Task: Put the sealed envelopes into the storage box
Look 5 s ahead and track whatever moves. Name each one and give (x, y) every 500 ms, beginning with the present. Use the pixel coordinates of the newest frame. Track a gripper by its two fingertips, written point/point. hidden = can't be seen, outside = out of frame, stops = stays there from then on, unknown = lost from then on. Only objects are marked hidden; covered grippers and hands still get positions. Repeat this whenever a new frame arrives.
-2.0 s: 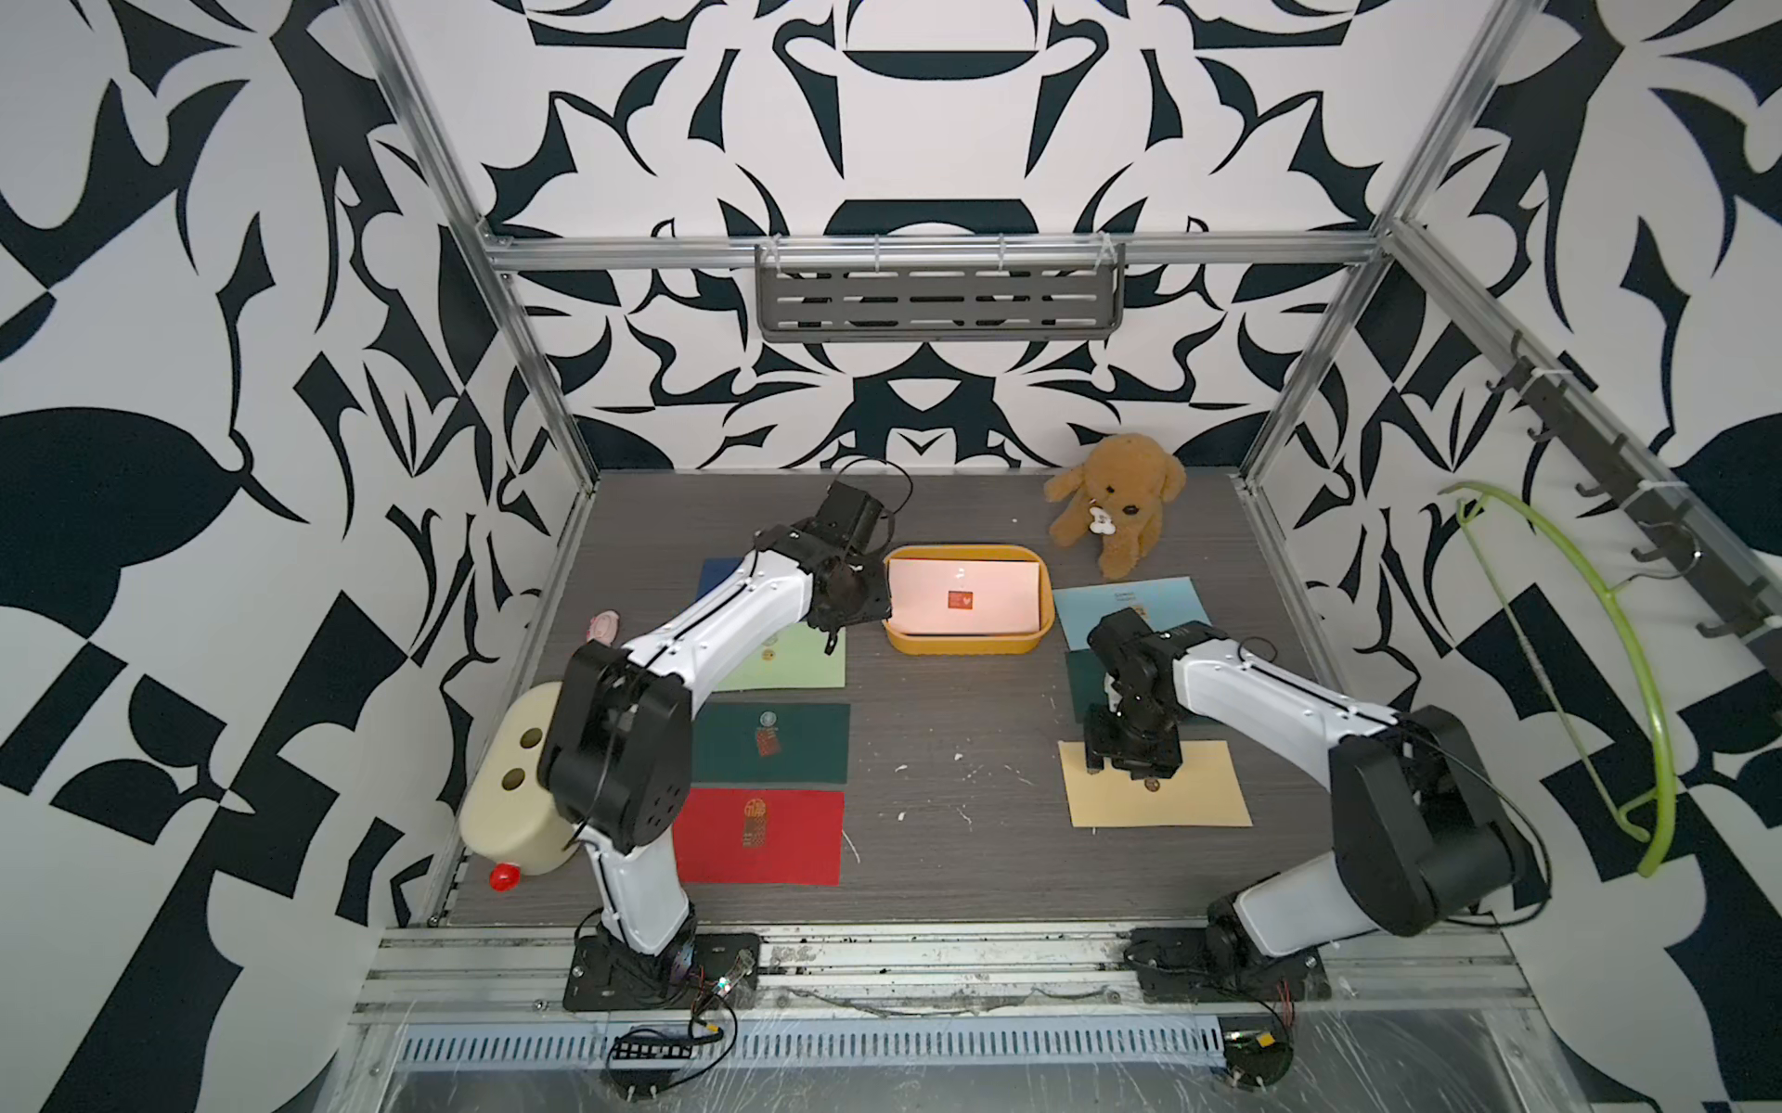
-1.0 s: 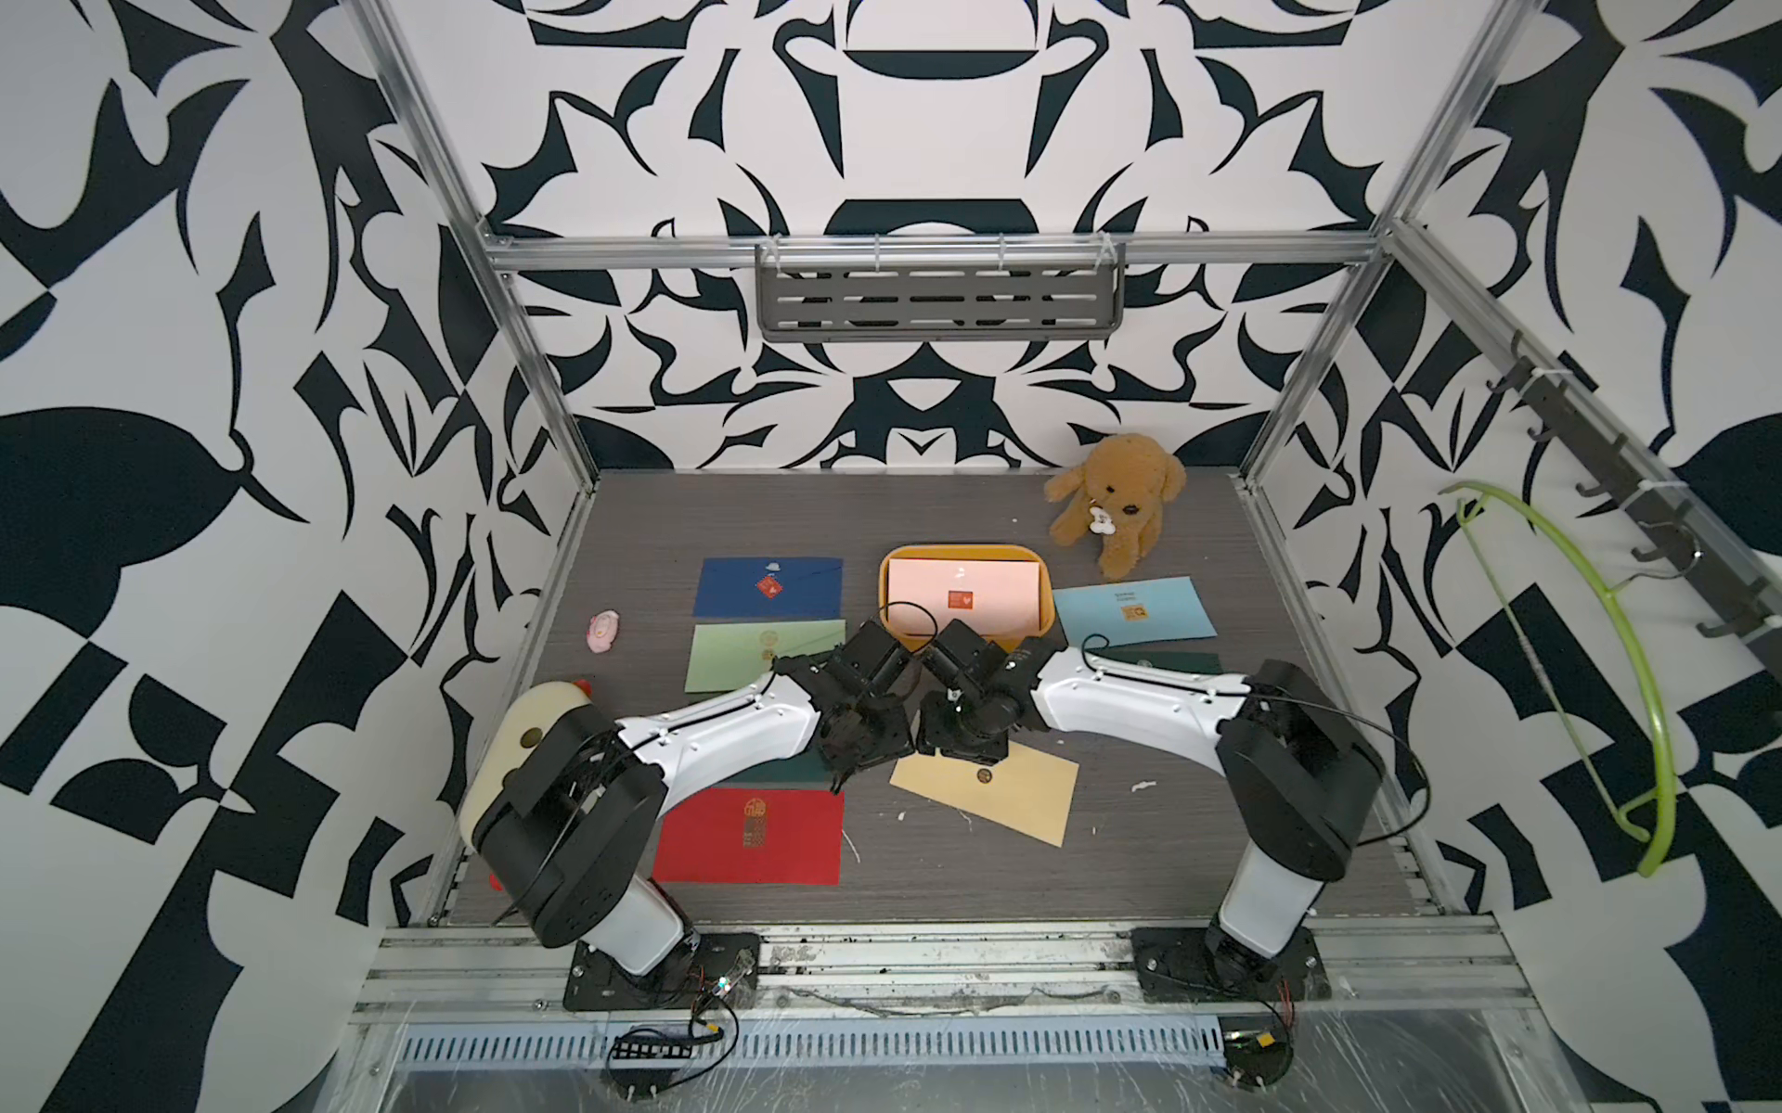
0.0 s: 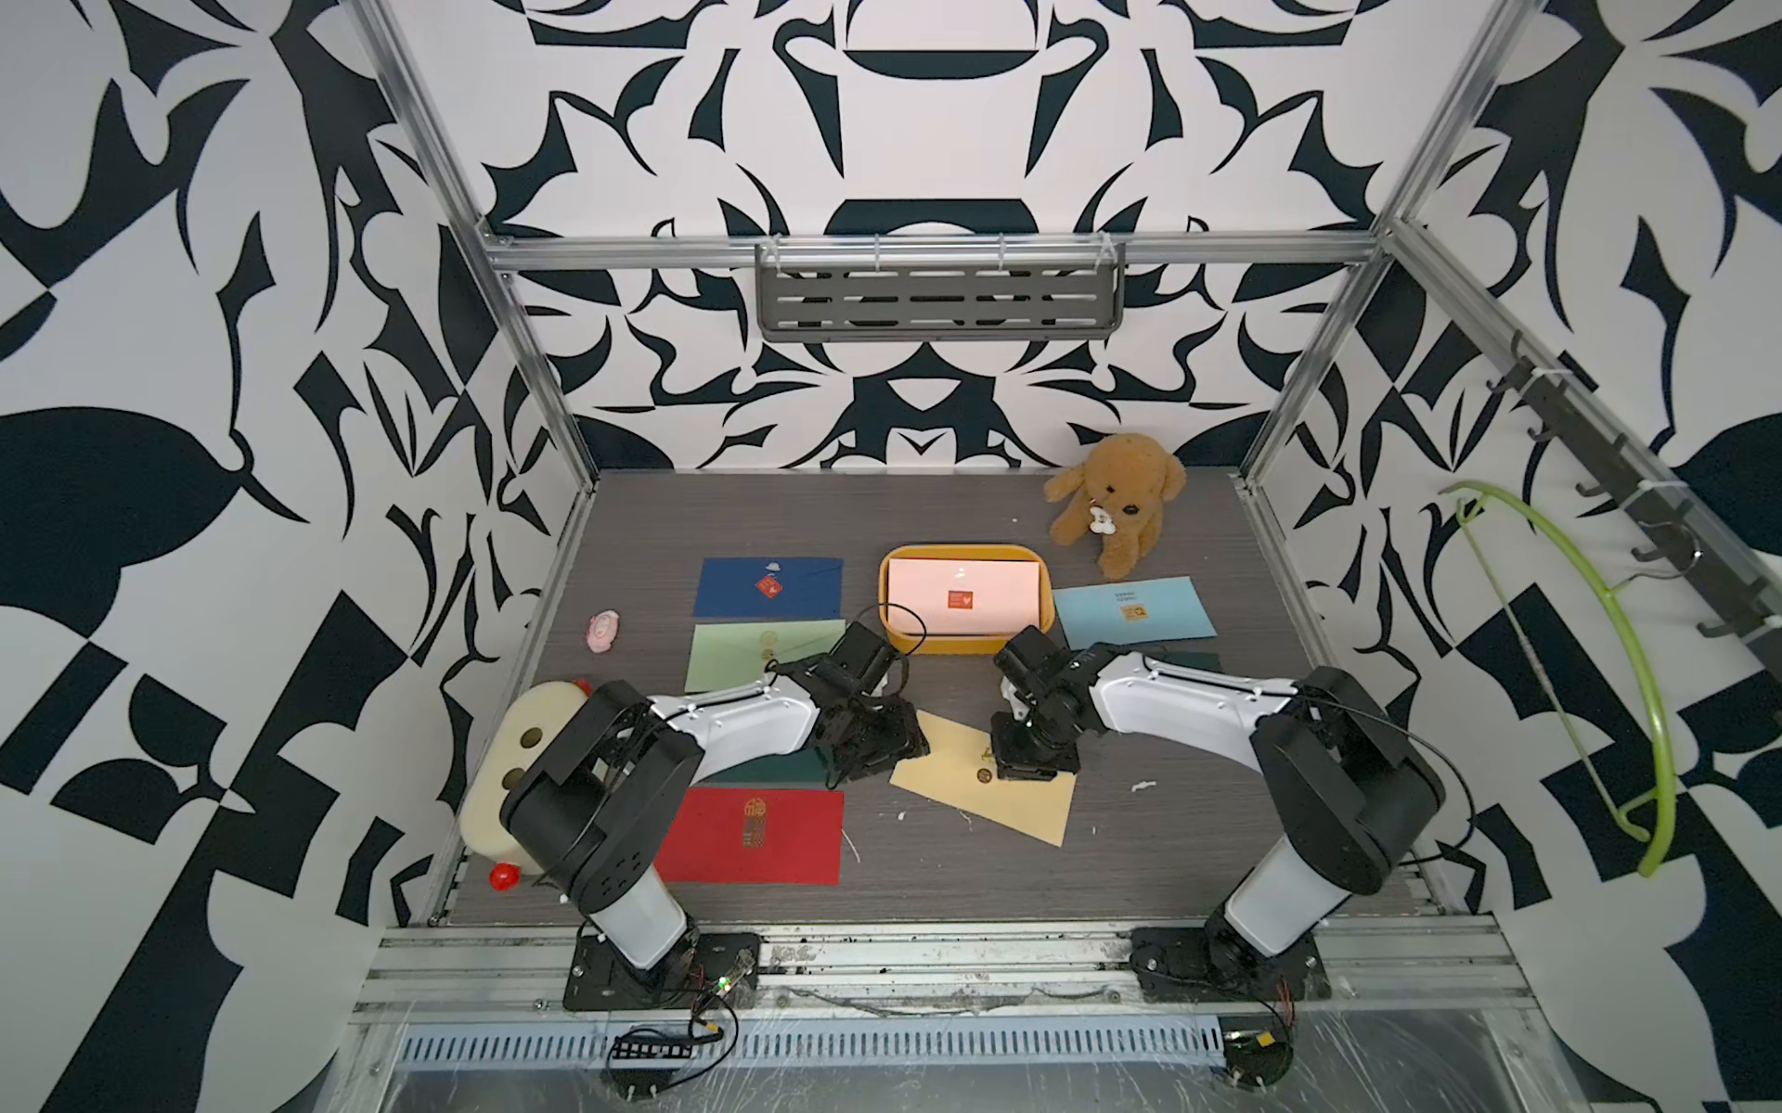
yellow envelope: (986, 776) (986, 776) (986, 776) (986, 776) (986, 776) (988, 777) (986, 780) (994, 773) (1005, 754) (1003, 752) (1022, 728)
robot's left gripper: (891, 765)/(927, 751) (893, 760)/(925, 743) (873, 772)/(907, 760) (891, 775)/(923, 763) (895, 774)/(924, 757) (905, 771)/(929, 757) (911, 777)/(919, 773) (925, 762)/(927, 762) (934, 737)/(935, 737) (932, 730)/(933, 730) (869, 643)/(896, 638)
robot's right gripper: (997, 772)/(1006, 773) (999, 774)/(1006, 774) (1000, 774)/(1006, 774) (1000, 775)/(1005, 775) (1000, 775)/(1005, 775) (1001, 776)/(1005, 776) (992, 773)/(997, 773) (1001, 686)/(1038, 672) (1011, 716)/(1035, 691) (1011, 726)/(1013, 723) (1036, 710)/(1037, 709)

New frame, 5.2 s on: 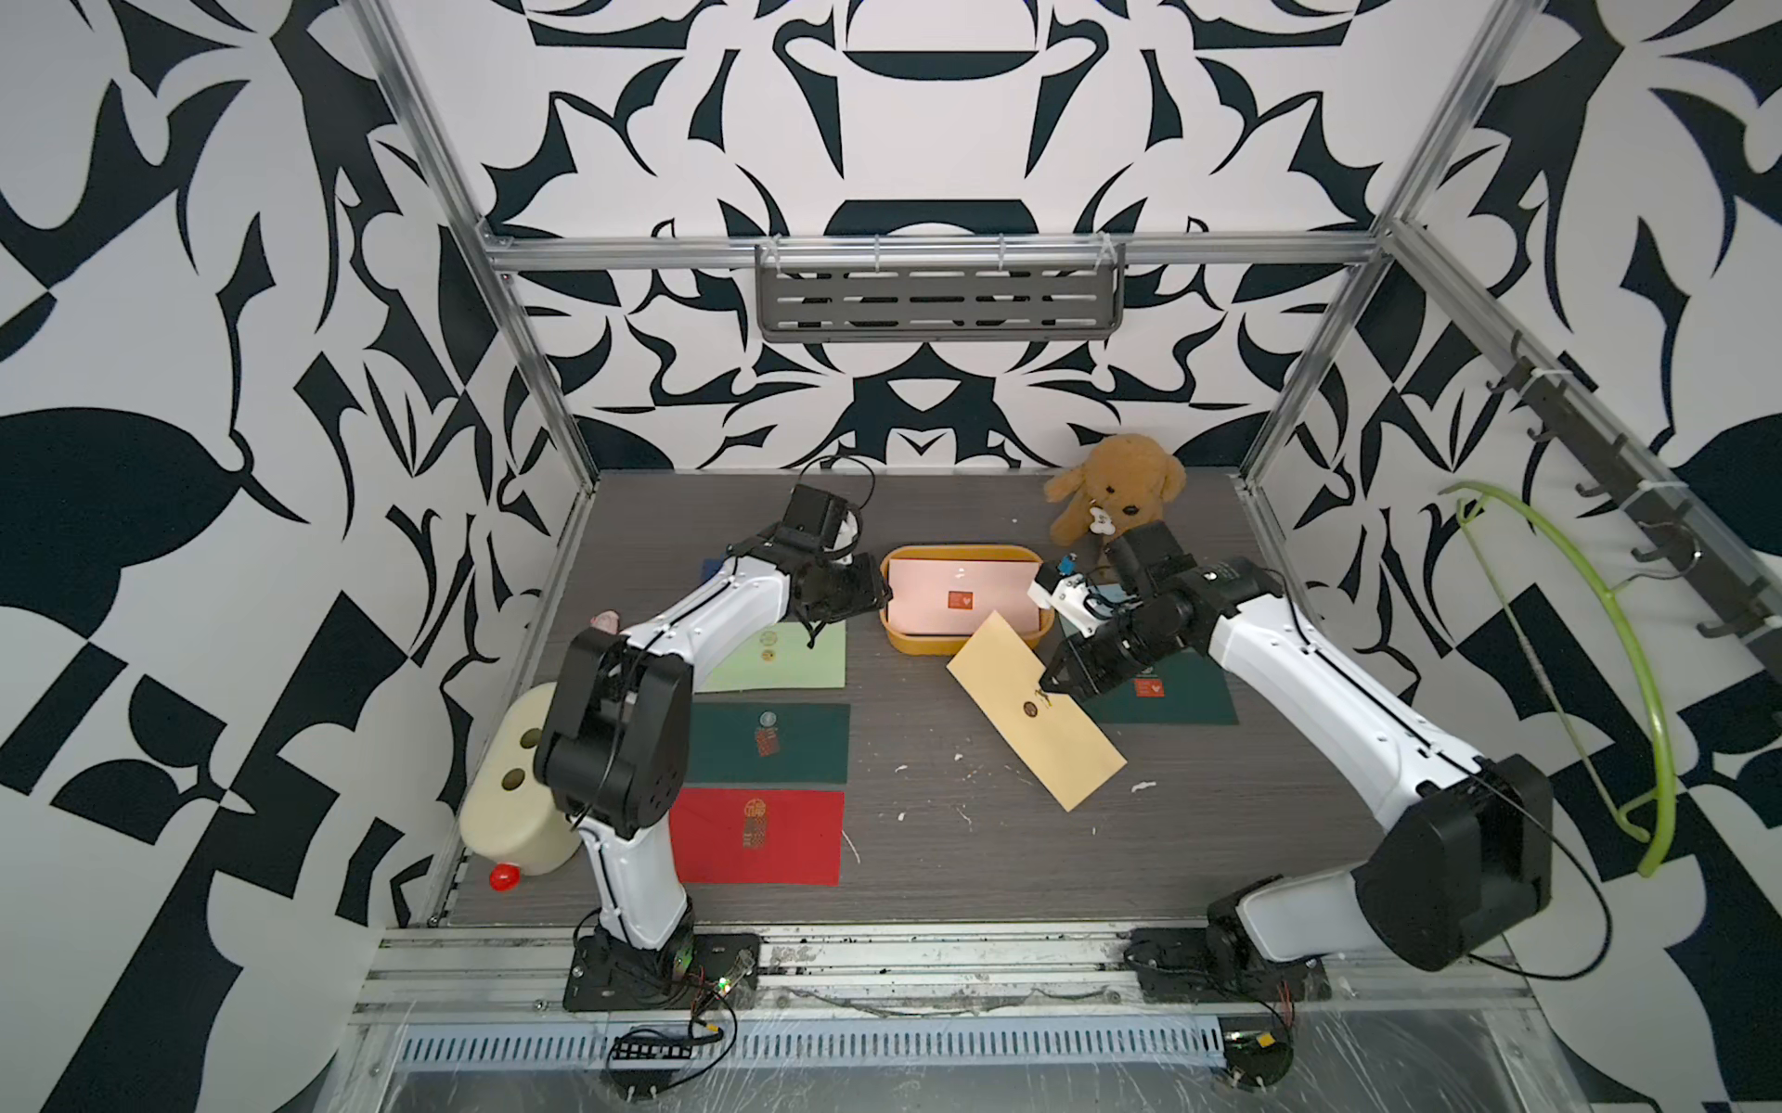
yellow envelope: (1036, 712) (1041, 707) (1031, 682) (1008, 704) (994, 722) (990, 723) (985, 704) (976, 638) (969, 601) stops
yellow storage box: (966, 601) (966, 601) (968, 651) (977, 716) (983, 739) (984, 738) (983, 707) (977, 642) (972, 607) stops
pink envelope: (963, 598) (963, 598) (965, 648) (975, 715) (980, 739) (980, 740) hidden hidden hidden hidden hidden
robot's left gripper: (867, 602)/(892, 595) (874, 604)/(890, 599) (875, 635)/(880, 634) (887, 703)/(893, 704) (891, 710)/(896, 711) (892, 709)/(898, 710) (890, 699)/(896, 700) (889, 637)/(894, 636) (872, 624)/(900, 616) (877, 672)/(911, 665) (897, 719)/(931, 709)
robot's right gripper: (1042, 683)/(1043, 682) (1047, 677)/(1048, 677) (1045, 643)/(1046, 643) (1002, 681)/(1003, 680) (991, 674)/(992, 673) (988, 703)/(988, 702) (1005, 665)/(1022, 656) (1091, 654)/(1140, 656) (1106, 683)/(1150, 692) (1093, 698)/(1132, 705) (998, 749)/(1037, 749)

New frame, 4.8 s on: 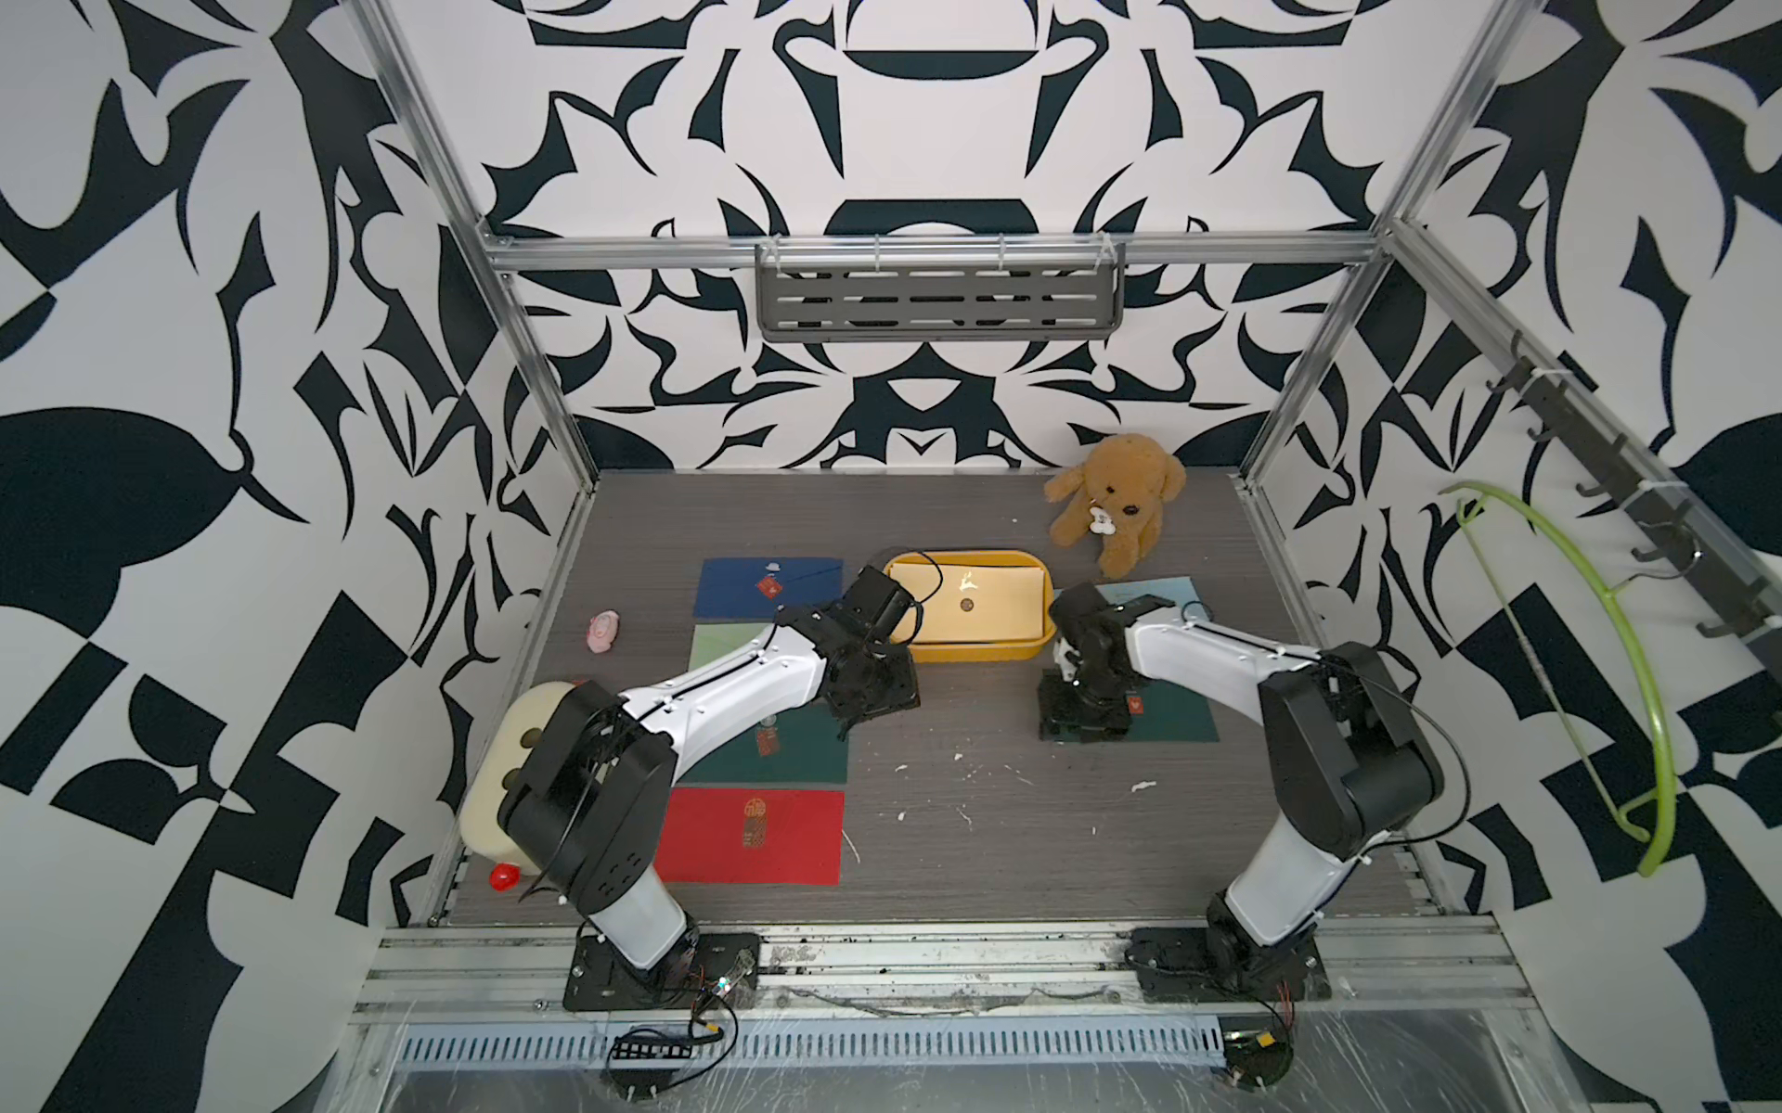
dark green envelope: (1128, 704) (1129, 704) (1125, 706) (1075, 726) (1011, 756) stops
robot's left gripper: (882, 707)/(917, 698) (906, 718)/(940, 706) (905, 714)/(940, 703) (921, 714)/(959, 701) (904, 756)/(940, 740) (916, 757)/(950, 740) (925, 757)/(957, 741) (903, 742)/(939, 731) (906, 740)/(944, 735) stops
robot's right gripper: (1040, 732)/(1079, 735) (1044, 680)/(1084, 686) (1103, 692)/(1141, 700) (1042, 727)/(1078, 728) (990, 741)/(1026, 742) (1047, 760)/(1081, 764) stops

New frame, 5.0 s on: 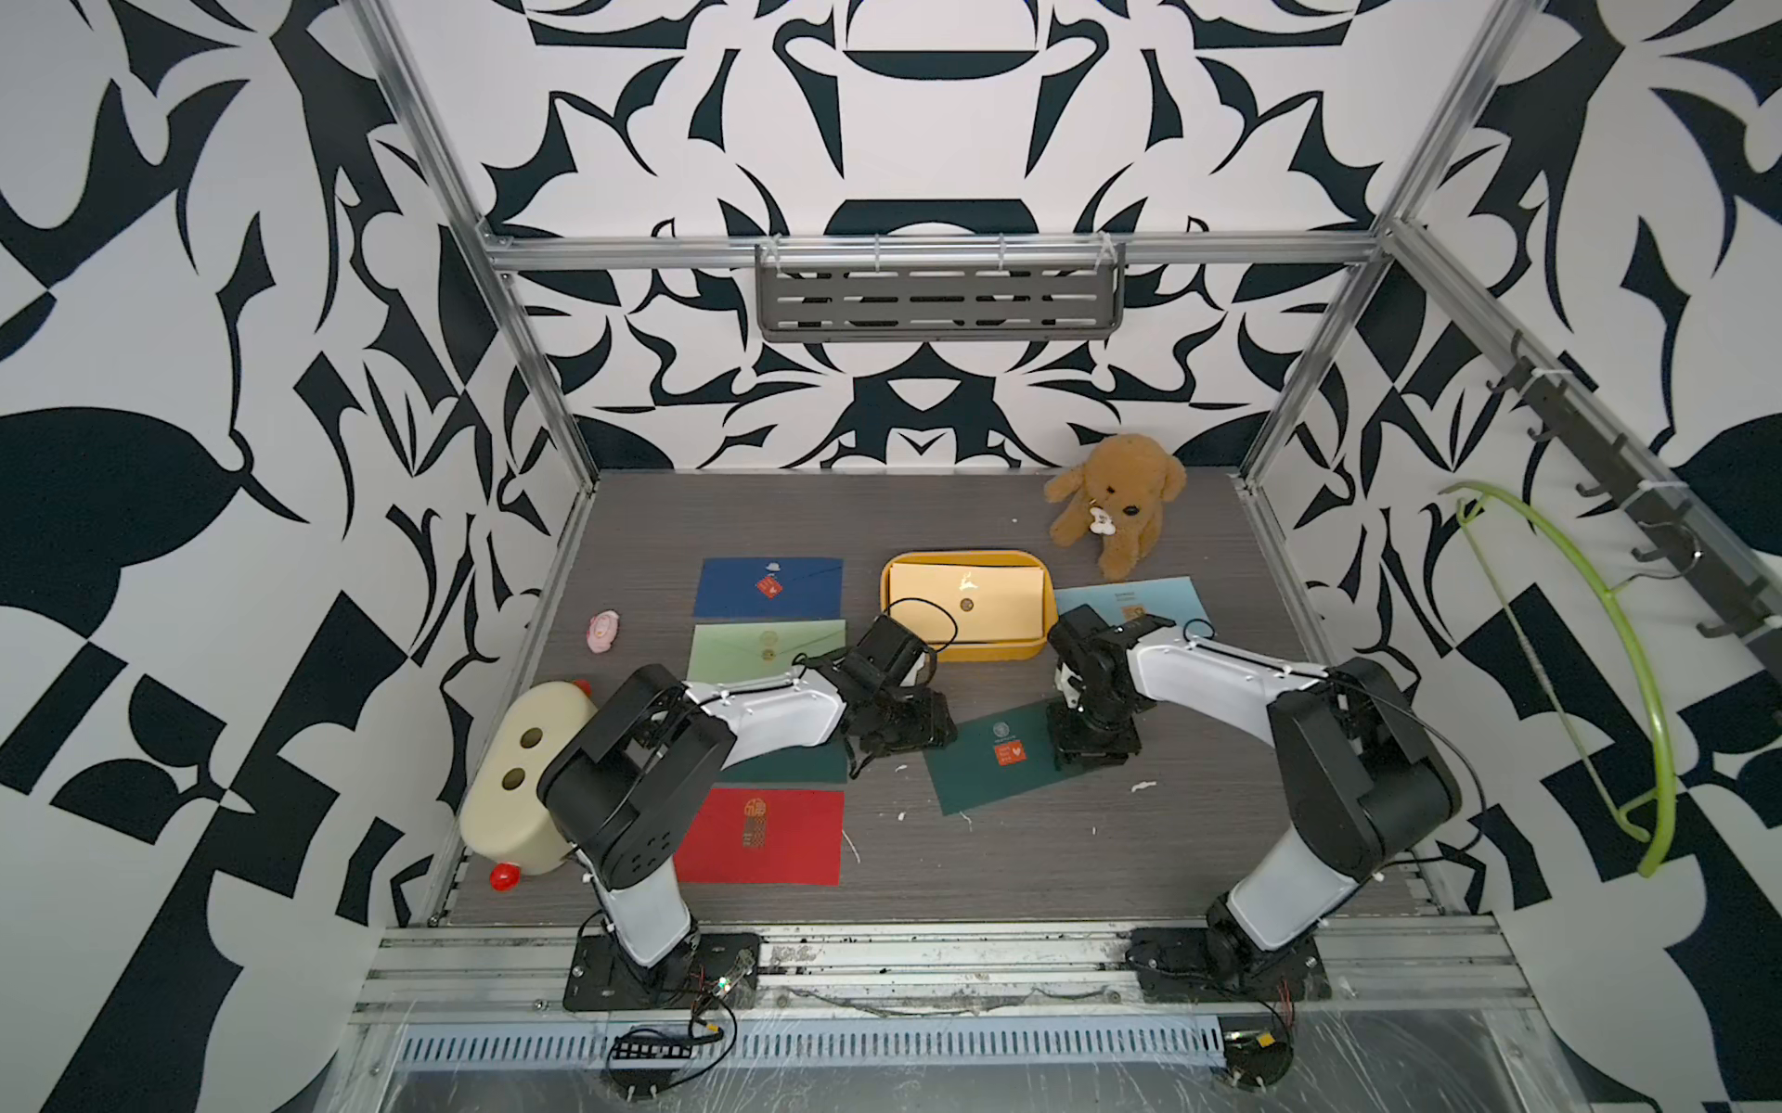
dark green envelope: (1011, 754) (1008, 756) (1005, 758) (1002, 760) (1000, 762) (1000, 766) (1001, 773) (1002, 782) (1001, 792) (993, 802) (992, 807)
robot's left gripper: (918, 741)/(955, 735) (913, 768)/(954, 758) (914, 785)/(952, 769) (913, 772)/(950, 754) (912, 769)/(950, 752) (924, 768)/(961, 752) (928, 767)/(965, 752) (958, 699)/(991, 701) (963, 722)/(986, 730) (970, 735)/(990, 745) (978, 749)/(996, 760)
robot's right gripper: (1056, 765)/(1081, 765) (1045, 726)/(1093, 729) (1035, 705)/(1081, 708) (1030, 729)/(1073, 733) (1021, 738)/(1073, 748) (1007, 756)/(1067, 760) (1005, 772)/(1052, 768) (1006, 777)/(1052, 768) (1003, 789)/(1044, 774) (995, 791)/(1032, 772) (994, 793)/(1029, 774)

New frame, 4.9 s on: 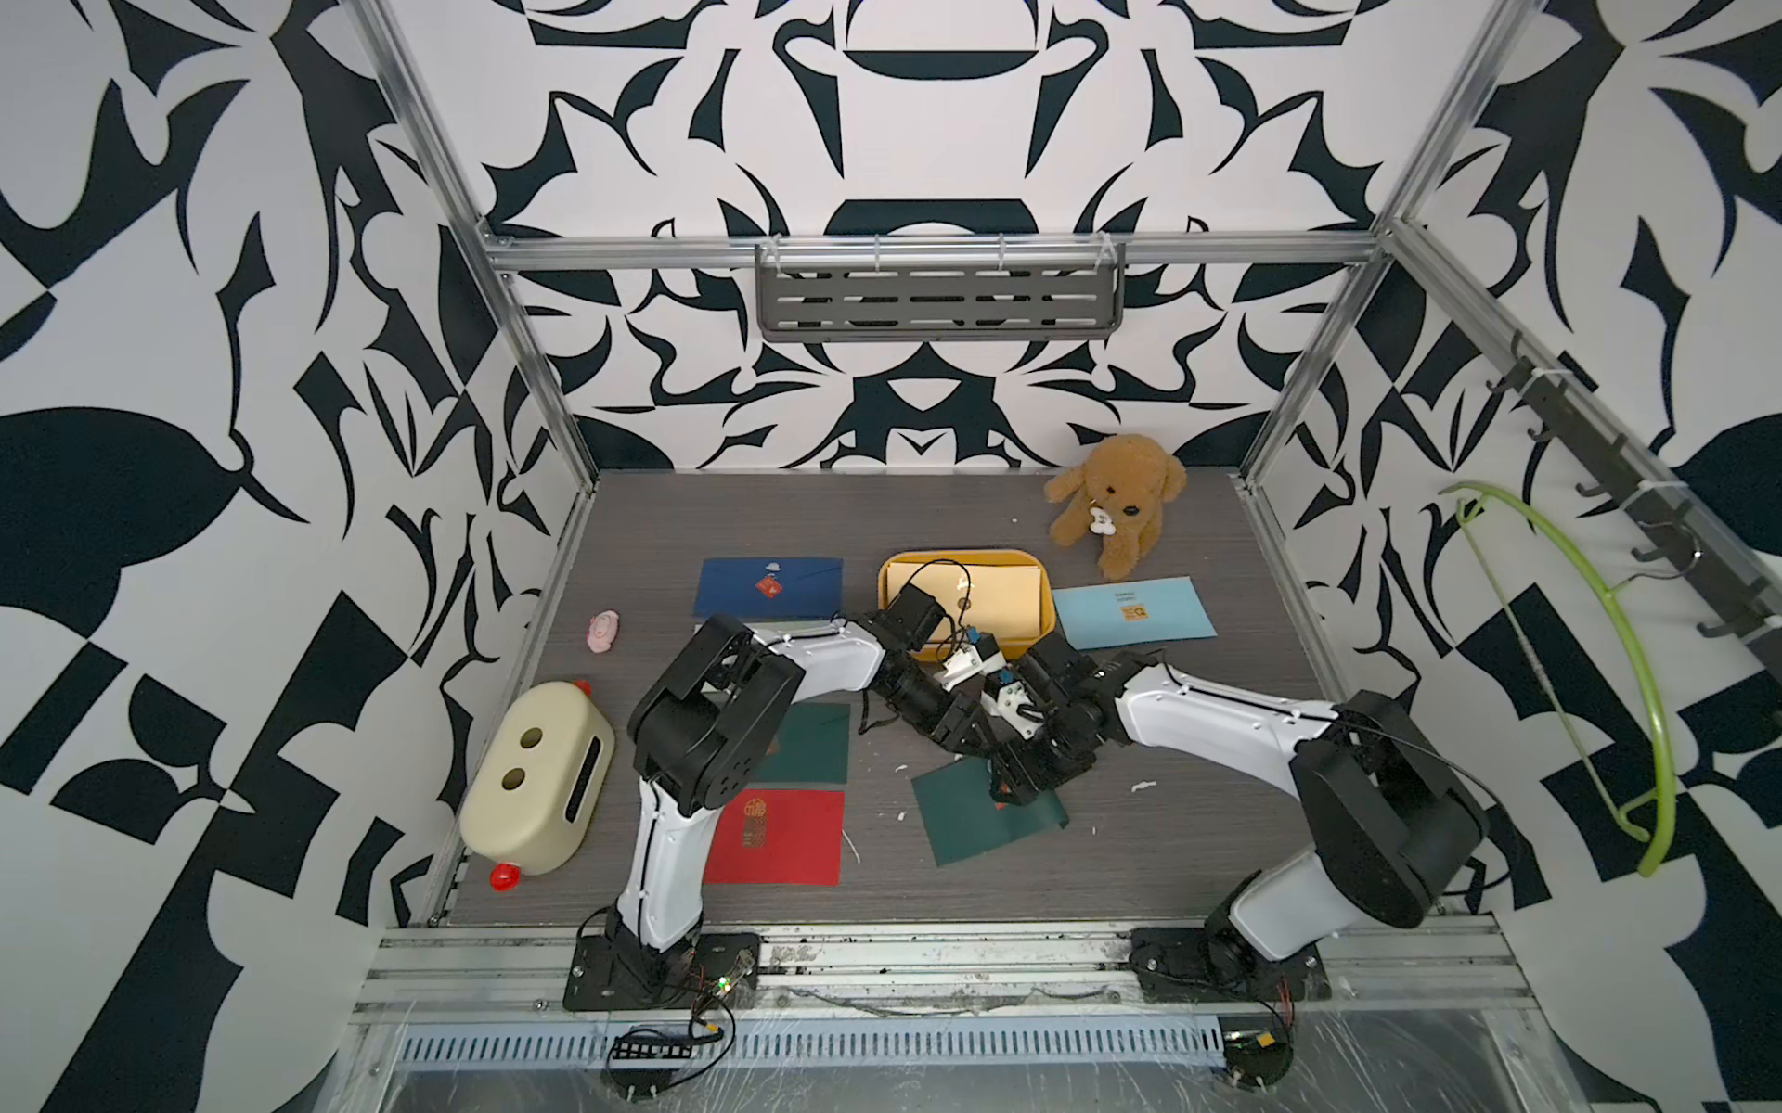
yellow envelope: (963, 601) (963, 601) (963, 601) (963, 601) (963, 601) (963, 598) (963, 598) (972, 634) (980, 687) stops
dark green envelope: (991, 807) (994, 807) (1003, 808) (1012, 809) (1010, 799) (997, 793) (988, 785) (969, 673) (963, 643) (965, 669) (968, 686)
yellow storage box: (966, 607) (966, 607) (966, 607) (966, 607) (966, 607) (963, 604) (963, 604) (975, 637) (980, 693) stops
robot's left gripper: (979, 746)/(998, 756) (974, 762)/(988, 769) (975, 774)/(976, 775) (975, 778)/(975, 778) (976, 767)/(976, 768) (965, 764)/(966, 765) (959, 756)/(959, 756) (934, 659)/(934, 659) (933, 625)/(934, 626) (937, 649)/(937, 650) (940, 658)/(941, 658)
robot's right gripper: (993, 793)/(1028, 774) (997, 790)/(1031, 772) (1001, 787)/(1035, 770) (1010, 753)/(1055, 735) (1041, 627)/(1080, 627) (1031, 620)/(1067, 624) (1033, 612)/(1045, 614) (1052, 637)/(1058, 638) (1061, 681)/(1067, 681) stops

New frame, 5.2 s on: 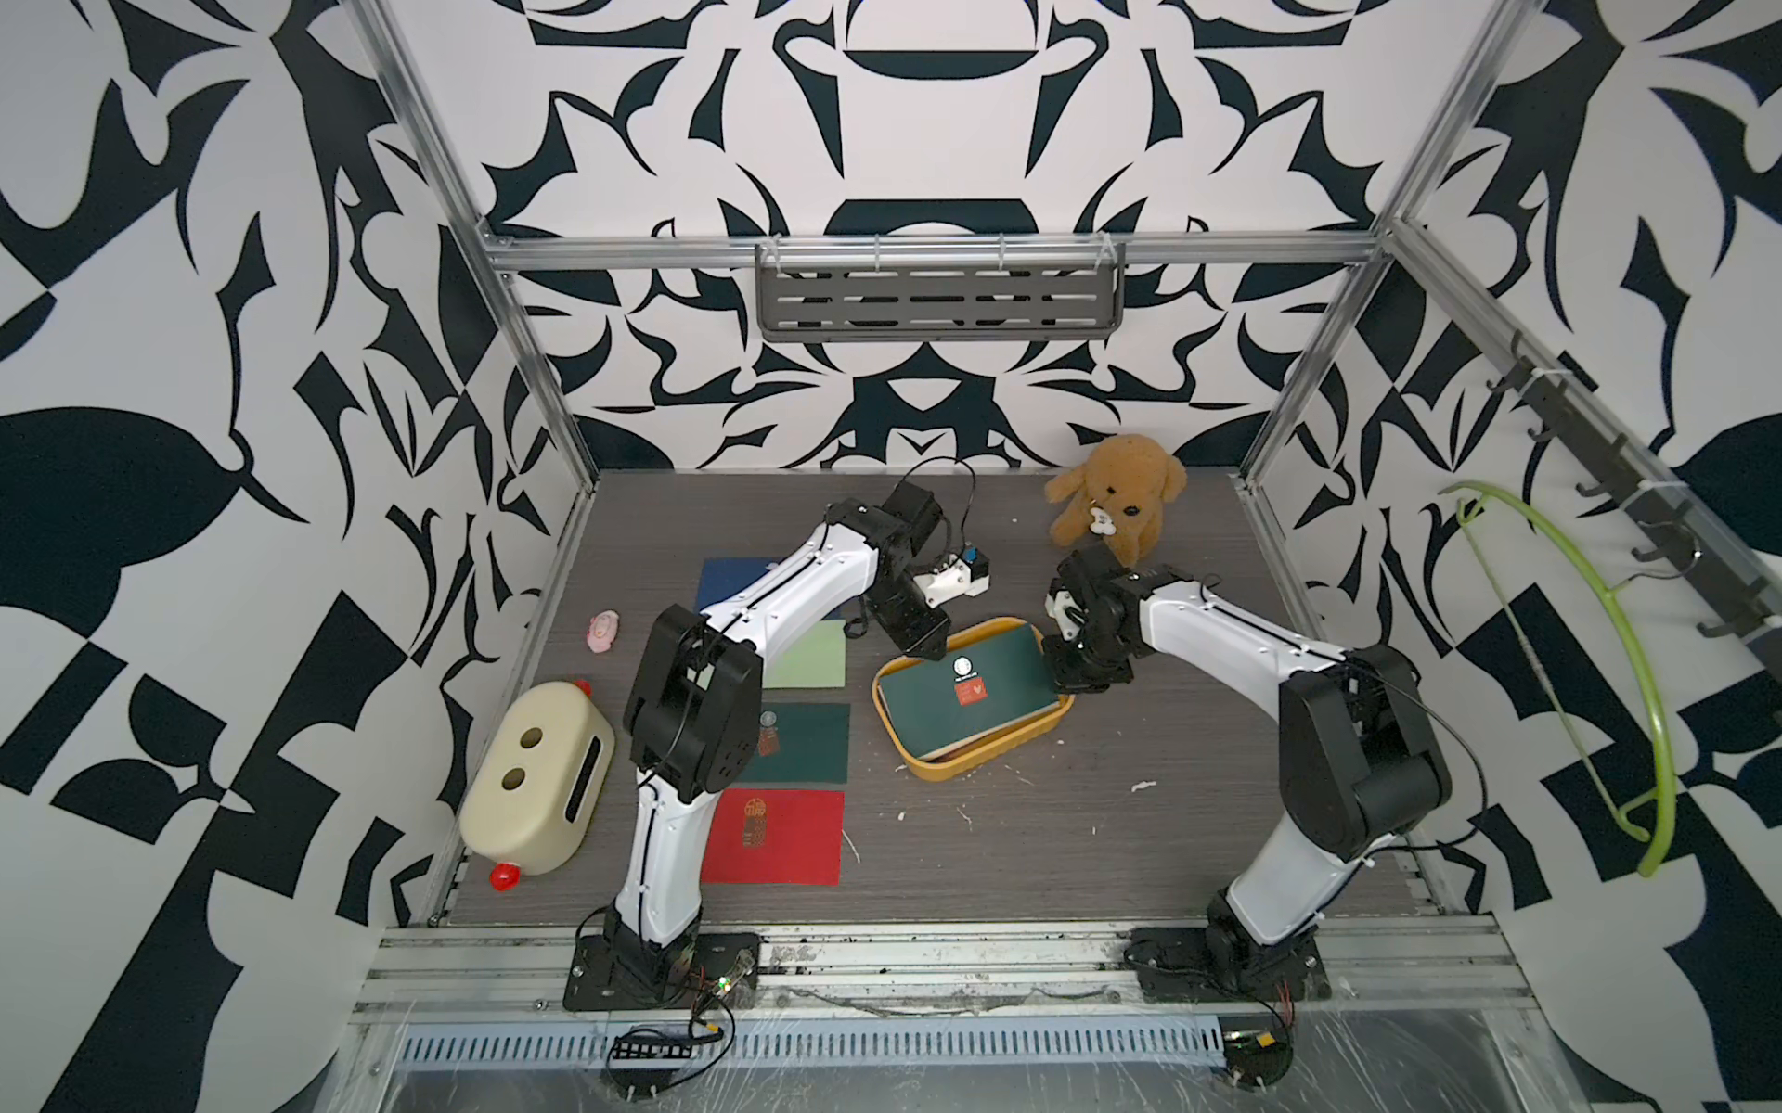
dark green envelope: (969, 690) (967, 669) (965, 647) stops
light blue envelope: (1133, 612) (1133, 612) (1133, 612) (1133, 612) (1132, 612) (1131, 612) (1135, 639) (1135, 676) (1117, 703) (1107, 723) (1105, 726)
yellow storage box: (972, 698) (970, 674) (967, 649) (966, 634) stops
robot's left gripper: (932, 648)/(938, 655) (897, 576)/(922, 591) (843, 626)/(874, 629) (833, 668)/(866, 668) (845, 698)/(880, 698) (838, 690)/(874, 690) (836, 681)/(872, 683) (840, 682)/(877, 683) (840, 682)/(879, 681) (846, 644)/(885, 637) (863, 639)/(886, 636)
robot's right gripper: (1054, 683)/(1059, 683) (1054, 665)/(1061, 666) (1030, 633)/(1054, 639) (1096, 602)/(1137, 615) (1158, 586)/(1192, 604) (1144, 601)/(1176, 615) (1139, 651)/(1172, 661) (1145, 682)/(1178, 682) (1123, 709)/(1154, 703) (1106, 728)/(1138, 722) (1098, 685)/(1131, 681)

